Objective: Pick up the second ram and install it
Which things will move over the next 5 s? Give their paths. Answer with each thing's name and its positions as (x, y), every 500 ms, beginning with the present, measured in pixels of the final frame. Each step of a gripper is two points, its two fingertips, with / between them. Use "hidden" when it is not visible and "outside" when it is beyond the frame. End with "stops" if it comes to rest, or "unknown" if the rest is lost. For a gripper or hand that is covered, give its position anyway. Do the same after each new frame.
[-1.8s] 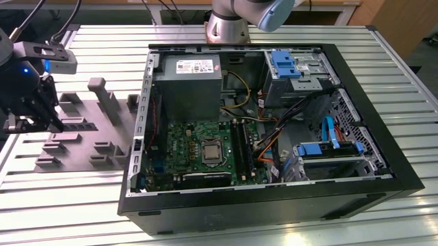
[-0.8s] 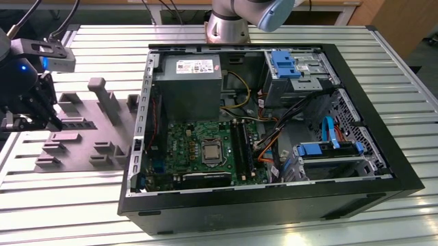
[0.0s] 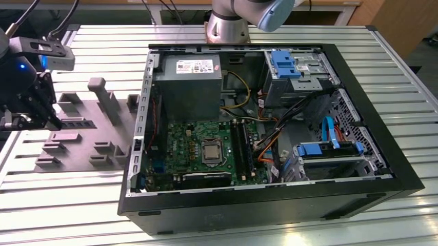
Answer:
RAM stick: (61, 125) (60, 124) (60, 123) (59, 123) (58, 123) (58, 122) (57, 121) (57, 121) stops
gripper: (59, 129)/(59, 131) (59, 129)/(58, 131) (58, 128)/(58, 130) (58, 128)/(57, 130) (57, 127)/(56, 129) (57, 127)/(56, 128) (56, 126)/(55, 128) (55, 125)/(54, 127) stops

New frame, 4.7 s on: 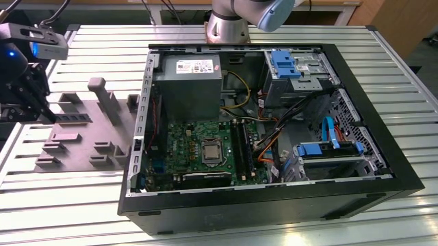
RAM stick: (55, 118) (55, 118) (54, 117) (53, 116) (53, 116) (52, 115) (52, 115) (51, 114) (50, 113) stops
gripper: (54, 124)/(53, 125) (53, 123)/(52, 125) (52, 122)/(51, 124) (52, 122)/(51, 123) (51, 121)/(50, 123) (50, 120)/(50, 122) (50, 120)/(49, 122) (49, 119)/(48, 121) stops

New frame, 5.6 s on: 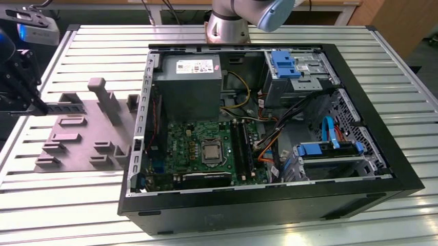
RAM stick: (47, 109) (46, 108) (46, 107) (44, 106) (43, 104) (42, 103) (40, 101) (39, 99) (37, 97) (35, 95) (33, 93)
gripper: (45, 115)/(45, 117) (44, 114)/(43, 116) (43, 113)/(42, 115) (42, 112)/(41, 114) (41, 111)/(40, 113) (40, 109)/(39, 111) (38, 107)/(37, 109) (36, 105)/(35, 107) (34, 104)/(33, 106) (33, 102)/(31, 104) (31, 100)/(30, 102)

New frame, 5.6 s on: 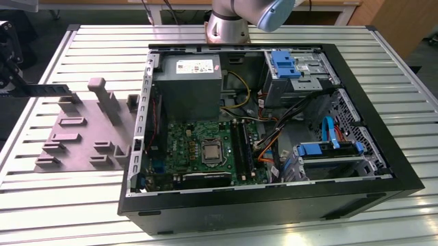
RAM stick: (30, 90) (28, 88) (26, 86) (25, 85) (21, 81) (18, 77) (15, 73) (13, 70) (14, 70) (16, 70) (19, 70)
gripper: (29, 98)/(28, 100) (27, 96)/(26, 98) (25, 94)/(24, 96) (23, 92)/(22, 94) (20, 89)/(19, 91) (16, 85)/(15, 87) (13, 82)/(12, 84) (11, 79)/(9, 81) (10, 79)/(9, 81) (13, 79)/(12, 81) (16, 79)/(15, 81)

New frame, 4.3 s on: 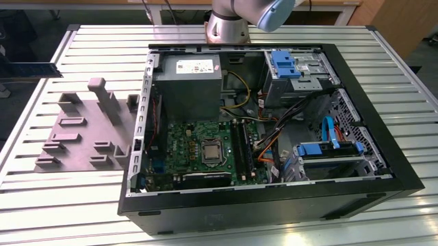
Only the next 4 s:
RAM stick: (15, 70) (18, 70) (21, 70) (23, 70) (25, 70) (27, 70) (29, 70) (31, 70) (34, 70)
gripper: (12, 79)/(11, 81) (15, 79)/(14, 81) (18, 79)/(16, 81) (20, 79)/(19, 81) (23, 79)/(22, 81) (25, 79)/(24, 81) (27, 79)/(26, 81) (30, 79)/(28, 81) (32, 78)/(31, 81)

